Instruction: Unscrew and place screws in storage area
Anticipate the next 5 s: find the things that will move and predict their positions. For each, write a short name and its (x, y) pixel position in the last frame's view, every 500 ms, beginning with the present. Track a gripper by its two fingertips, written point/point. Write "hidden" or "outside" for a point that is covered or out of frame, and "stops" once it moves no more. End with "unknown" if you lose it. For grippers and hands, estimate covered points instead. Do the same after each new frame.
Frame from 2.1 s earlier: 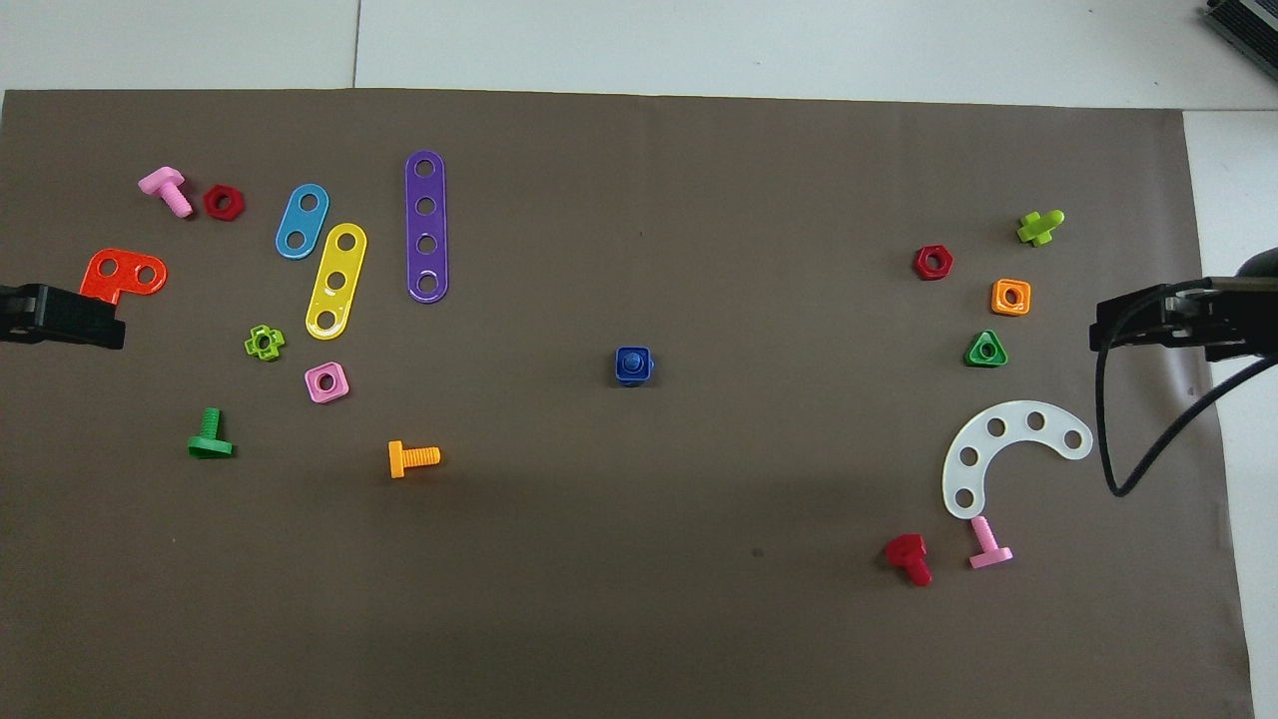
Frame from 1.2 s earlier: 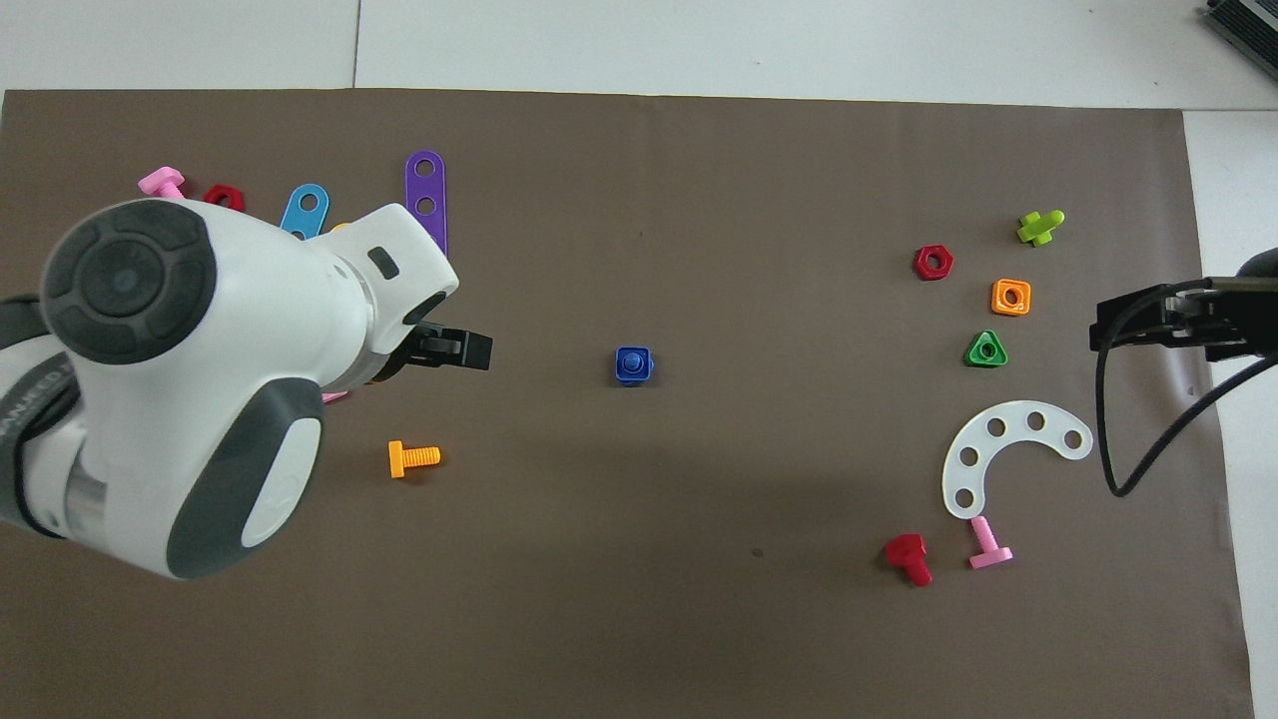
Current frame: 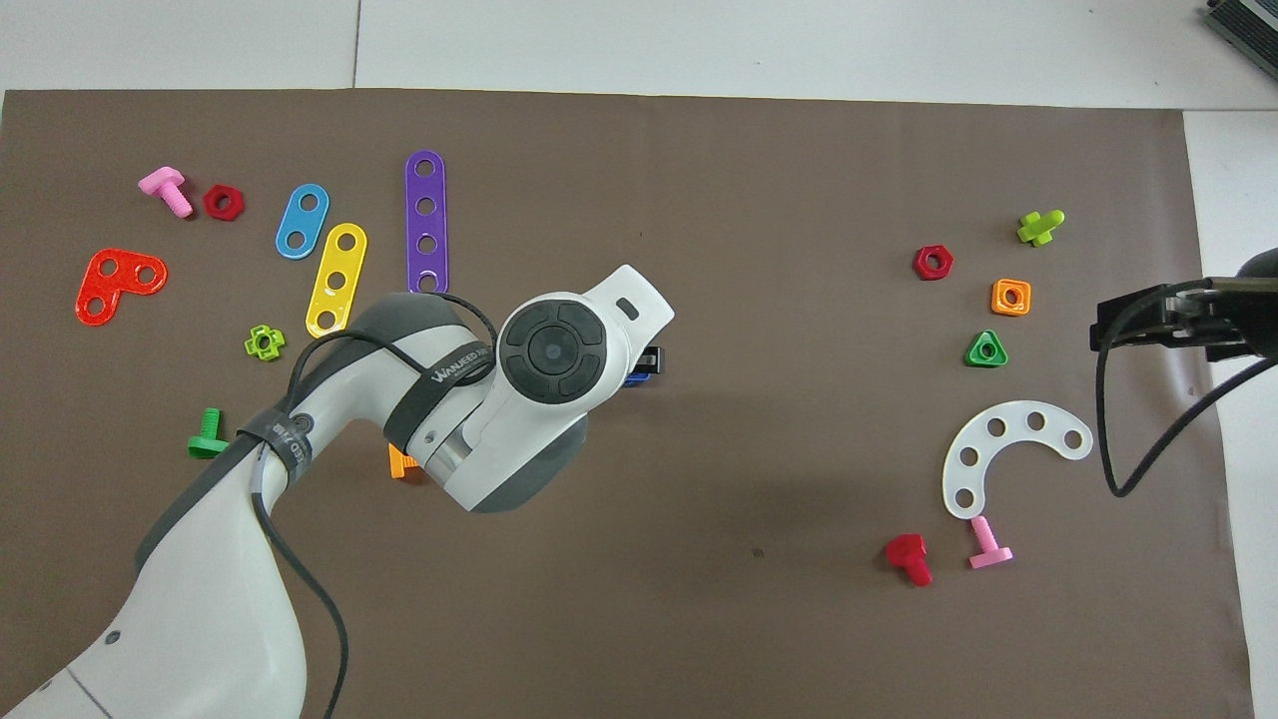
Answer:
blue square nut: (633, 365) hidden hidden hidden hidden hidden hidden hidden hidden hidden (407, 350)
robot's left gripper: (631, 355)/(558, 354) (668, 374)/(603, 372) (666, 371)/(610, 369) (662, 375)/(612, 372) (653, 374)/(616, 372) (651, 369)/(618, 368) (653, 358)/(619, 358) (632, 351)/(596, 351) (537, 336)/(502, 337) (444, 331)/(409, 330) (419, 356)/(383, 353)
robot's right gripper: (1210, 346)/(1100, 337) (1210, 346)/(1101, 337) (1210, 346)/(1101, 337) (1210, 346)/(1101, 337) (1210, 346)/(1101, 337) (1210, 346)/(1101, 337) (1210, 346)/(1100, 337) (1210, 351)/(1099, 342) (1212, 334)/(1102, 326) (990, 295)/(894, 290) (721, 301)/(645, 288)

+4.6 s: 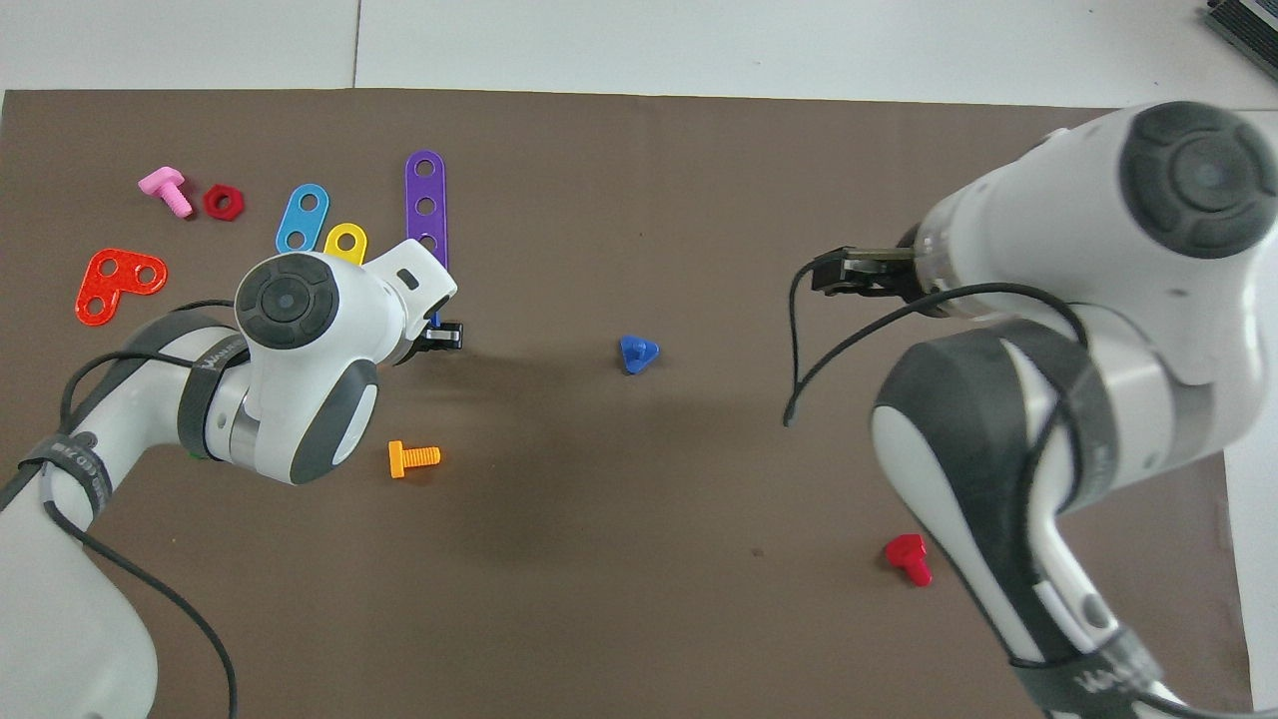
blue screw with triangular head: (637, 354) (637, 354) hidden hidden hidden hidden hidden hidden (943, 324) (924, 350) (913, 352)
robot's left gripper: (433, 337)/(399, 335) (418, 357)/(376, 353) (348, 321)/(264, 308) (209, 302)/(108, 290) (129, 319)/(19, 305) stops
robot's right gripper: (909, 290)/(818, 283) (702, 311)/(627, 301) (661, 339)/(608, 338) (651, 351)/(622, 351) (651, 352)/(625, 352) (650, 348)/(626, 349) (647, 349)/(632, 349) (813, 277)/(796, 276) (978, 320)/(962, 320) (931, 349)/(917, 349) (943, 327)/(902, 324)

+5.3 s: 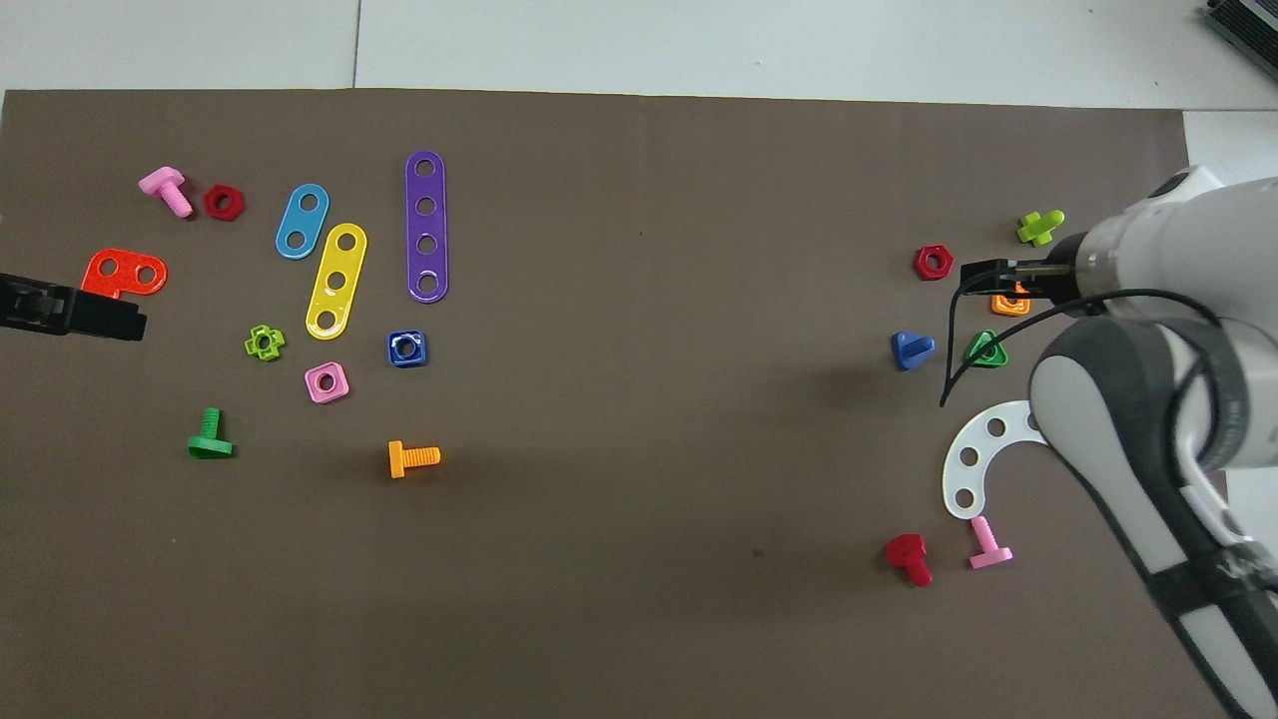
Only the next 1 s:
robot's right gripper: (1057, 287)/(973, 283) (1243, 327)/(1134, 314) (1245, 322)/(1134, 312)

